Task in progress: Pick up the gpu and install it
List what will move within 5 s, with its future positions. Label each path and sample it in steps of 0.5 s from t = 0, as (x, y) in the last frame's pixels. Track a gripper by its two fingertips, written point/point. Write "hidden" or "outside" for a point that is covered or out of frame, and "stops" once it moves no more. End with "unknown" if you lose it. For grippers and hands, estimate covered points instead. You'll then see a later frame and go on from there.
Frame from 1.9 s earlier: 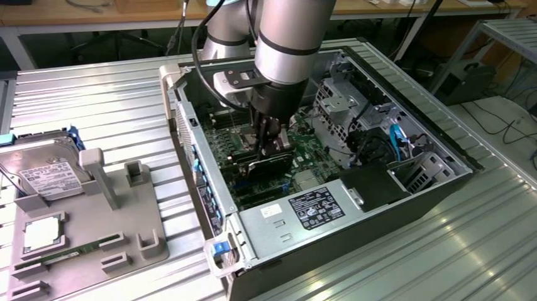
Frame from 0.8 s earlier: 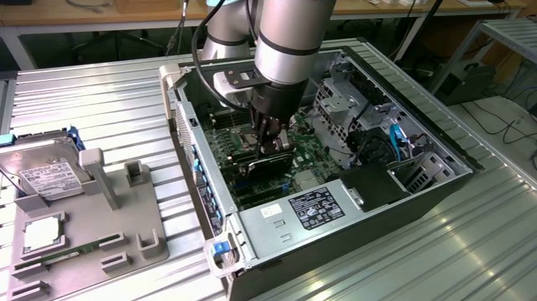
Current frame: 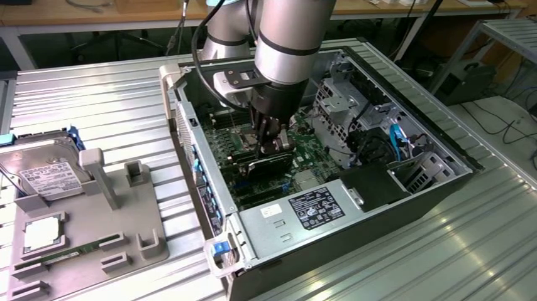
gripper: (261, 155)/(261, 155) (257, 156)/(257, 156) (255, 156)/(255, 157) (249, 158)/(249, 158) (243, 158)/(243, 159) (241, 158)/(241, 159) (237, 158)/(237, 159) (231, 158)/(231, 159) (224, 158)/(224, 158) (221, 157)/(221, 157) (219, 158)/(219, 159)

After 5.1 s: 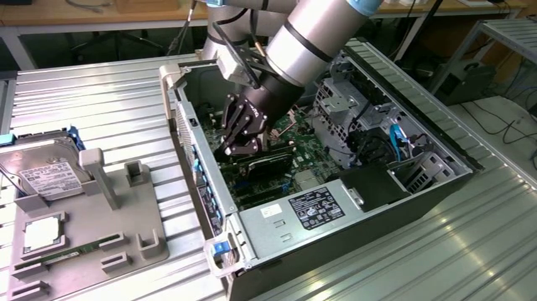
gripper: (218, 159)/(218, 159) (217, 160)/(217, 160) (217, 161)/(217, 161) (221, 159)/(221, 160) (230, 158)/(230, 159) (236, 157)/(236, 157) (241, 157)/(241, 157) (240, 158)/(240, 158) (238, 161)/(238, 161) (236, 163)/(236, 163) (235, 164)/(235, 164)

